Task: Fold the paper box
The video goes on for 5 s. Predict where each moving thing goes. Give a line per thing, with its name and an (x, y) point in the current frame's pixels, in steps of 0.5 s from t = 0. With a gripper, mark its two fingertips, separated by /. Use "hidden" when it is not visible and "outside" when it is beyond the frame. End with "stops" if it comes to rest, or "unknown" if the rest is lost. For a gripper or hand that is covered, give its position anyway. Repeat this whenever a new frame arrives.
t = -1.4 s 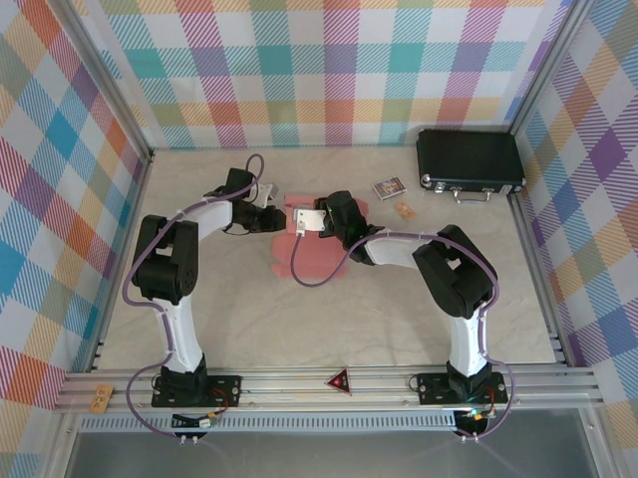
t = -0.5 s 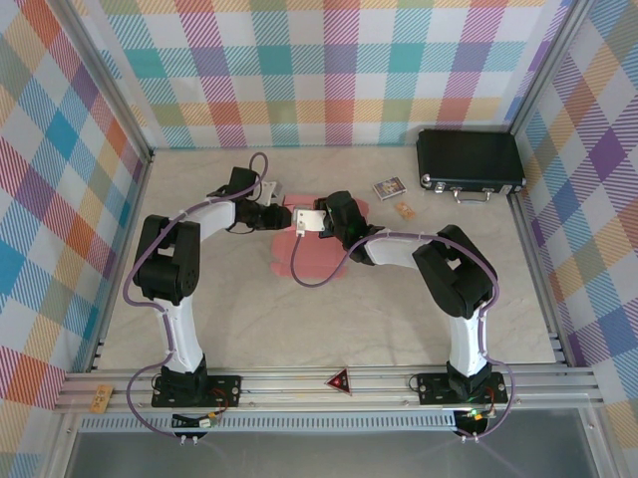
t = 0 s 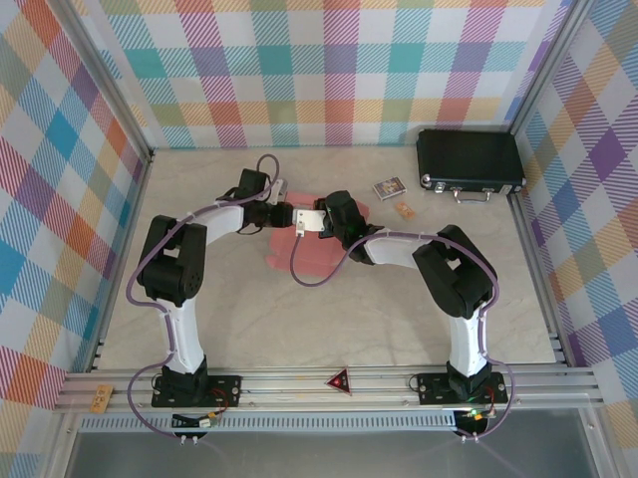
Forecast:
pink paper box: (311, 234) (311, 233) (310, 232) (311, 233) (305, 240) (302, 246) (303, 249) (303, 248) (303, 248) stops
robot's left gripper: (286, 217)/(294, 218) (284, 216)/(291, 217) (286, 215)/(291, 215) (288, 217)/(288, 217) (275, 226)/(276, 227) (271, 232)/(272, 232) (277, 232)/(277, 232) stops
robot's right gripper: (315, 206)/(315, 206) (315, 207)/(315, 207) (314, 207)/(314, 206) (313, 210)/(313, 204) (314, 215)/(322, 193) (346, 205)/(361, 188) (364, 211)/(379, 199) (352, 226)/(363, 213) (340, 228)/(349, 215) (332, 235)/(340, 223) (330, 239)/(336, 228)

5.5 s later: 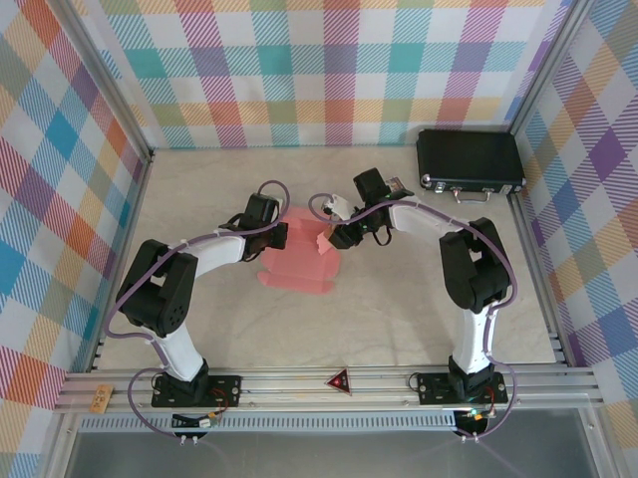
robot's right gripper: (329, 242)/(333, 235) (326, 236)/(331, 227) (322, 227)/(329, 218) (320, 223)/(328, 215) (320, 223)/(326, 218) (322, 222)/(327, 218) (322, 217)/(326, 214) (322, 215)/(326, 213) (323, 214)/(327, 213) (323, 223)/(334, 217) (319, 228)/(337, 218)

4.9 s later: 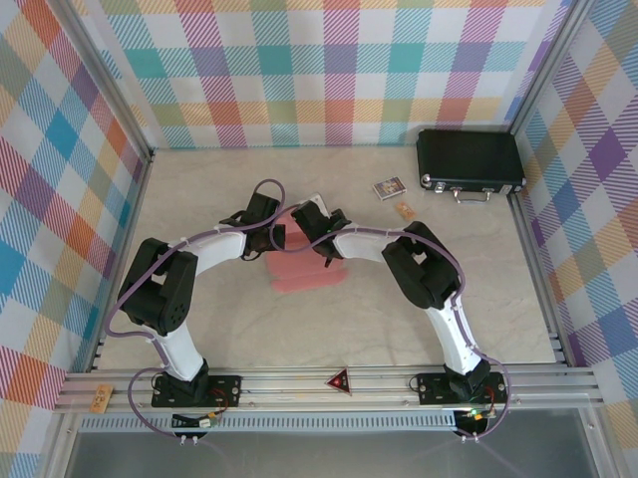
pink paper box: (305, 249) (307, 244) (310, 238) (302, 227) (300, 226) (304, 228) (306, 228) (310, 228) (316, 227) (322, 226) (326, 226)
robot's left gripper: (275, 239)/(275, 239) (274, 238)/(275, 238) (274, 236)/(274, 235) (271, 237)/(271, 237) (282, 257)/(282, 256) (292, 259)/(292, 258) (294, 260)/(294, 260) (295, 272)/(296, 249) (281, 271)/(288, 237) (255, 238)/(286, 224) (273, 240)/(296, 233)
robot's right gripper: (319, 227)/(336, 218) (319, 235)/(341, 222) (327, 232)/(352, 219) (348, 228)/(375, 224) (343, 228)/(364, 230) (339, 227)/(353, 230) (342, 227)/(343, 227) (342, 227)/(343, 227) (347, 221)/(348, 221) (355, 208)/(356, 208) (351, 213)/(351, 213)

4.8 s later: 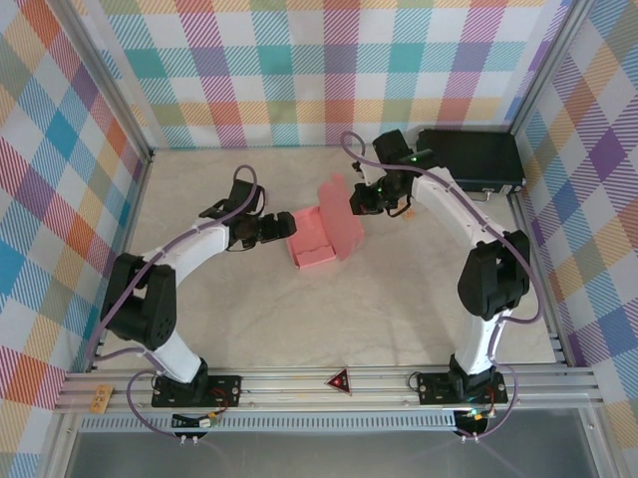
pink paper box: (326, 225) (325, 227) (324, 228) (323, 230) (323, 230) (323, 230) (317, 234) (310, 232) stops
robot's left gripper: (264, 236)/(291, 228) (282, 240)/(299, 232) (285, 247)/(299, 239) (272, 232)/(291, 223) (269, 206)/(276, 203) (277, 218)/(281, 217) (279, 238)/(281, 238) (270, 260)/(272, 259) (266, 252)/(270, 250) (272, 250)/(278, 246) (280, 249)/(289, 244)
robot's right gripper: (353, 211)/(354, 211) (348, 211)/(349, 211) (344, 208)/(348, 207) (344, 197)/(361, 193) (371, 213)/(392, 209) (361, 262)/(373, 260) (359, 230)/(367, 229) (354, 217)/(363, 215) (371, 238)/(385, 239) (356, 252)/(366, 257) (351, 254)/(360, 260)

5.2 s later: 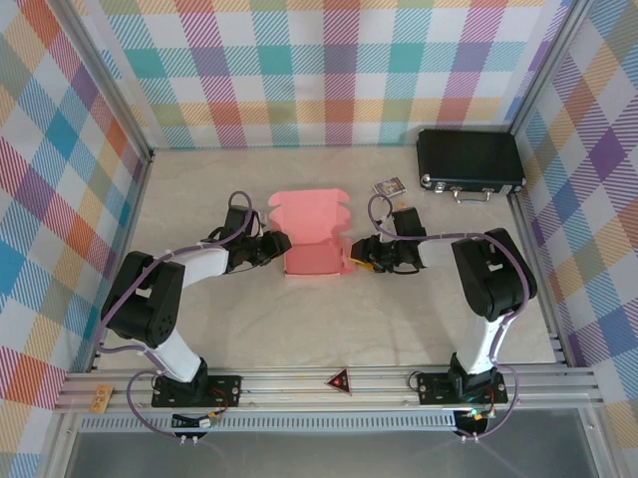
pink paper box: (311, 232) (311, 232) (312, 234) (313, 234) (315, 235) (317, 236) (320, 237) stops
robot's left gripper: (282, 251)/(290, 246) (283, 254)/(290, 249) (285, 256)/(292, 251) (285, 256)/(293, 252) (287, 258)/(294, 253) (289, 259)/(296, 254) (291, 260)/(298, 255) stops
robot's right gripper: (349, 256)/(357, 262) (341, 253)/(347, 258) (336, 260)/(344, 263) (338, 265)/(345, 265) (343, 266)/(349, 265) (350, 266)/(352, 266) (353, 267)/(355, 266) (356, 266)/(359, 264) (356, 261)/(363, 259) (351, 253)/(361, 251) (349, 255)/(357, 252)

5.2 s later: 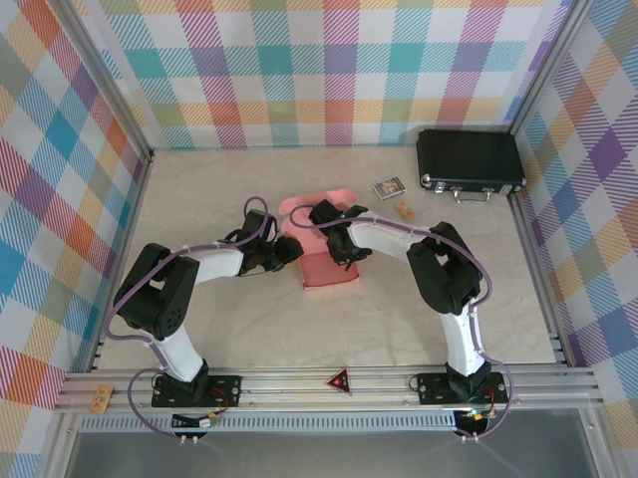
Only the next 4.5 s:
robot's left gripper: (295, 258)/(302, 253) (295, 258)/(302, 253) (295, 257)/(302, 253) (295, 257)/(302, 253) (296, 254)/(303, 250) (294, 251)/(305, 245) (275, 231)/(295, 227) (272, 220)/(295, 221) (279, 214)/(296, 217) (284, 218)/(296, 220)
robot's right gripper: (350, 256)/(356, 254) (351, 253)/(354, 252) (352, 253)/(355, 252) (353, 253)/(355, 253) (347, 253)/(357, 250) (348, 250)/(365, 246) (362, 226)/(380, 224) (370, 217)/(385, 214) (358, 213)/(370, 206) (356, 215)/(365, 210)

